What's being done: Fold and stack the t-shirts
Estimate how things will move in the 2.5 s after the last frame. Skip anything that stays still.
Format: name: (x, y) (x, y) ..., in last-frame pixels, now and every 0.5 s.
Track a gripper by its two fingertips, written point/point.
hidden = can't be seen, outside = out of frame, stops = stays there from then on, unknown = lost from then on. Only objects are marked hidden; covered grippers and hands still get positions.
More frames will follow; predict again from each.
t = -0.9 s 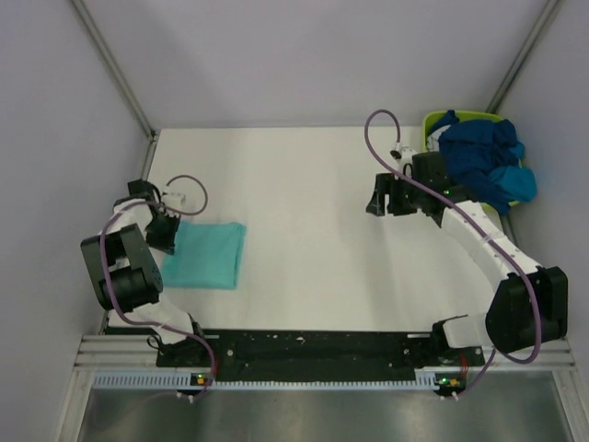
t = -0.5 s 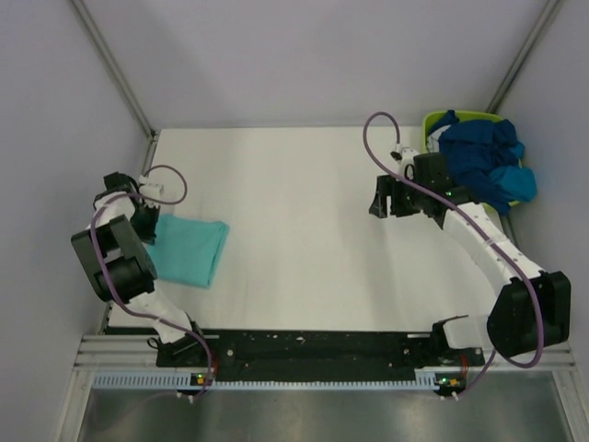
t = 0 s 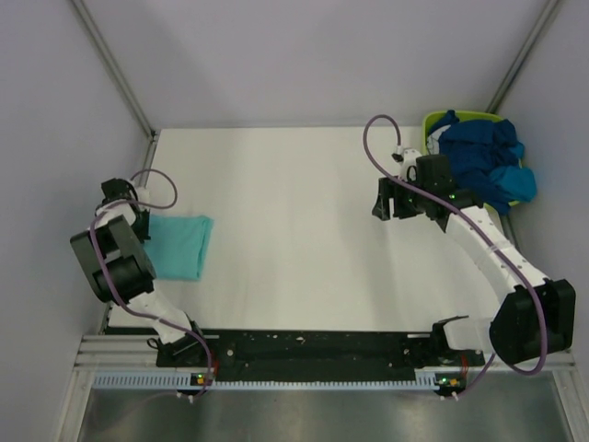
robot's left gripper: (140, 245)/(140, 245) (119, 246)/(132, 245) (144, 219)/(167, 223) (210, 252)/(232, 272) (202, 233)/(231, 244) (208, 237)/(236, 249)
robot's right gripper: (374, 212)/(394, 208) (375, 213)/(396, 209) (375, 225)/(404, 219) (381, 241)/(410, 236) (396, 226)/(429, 221) (400, 232)/(433, 229)

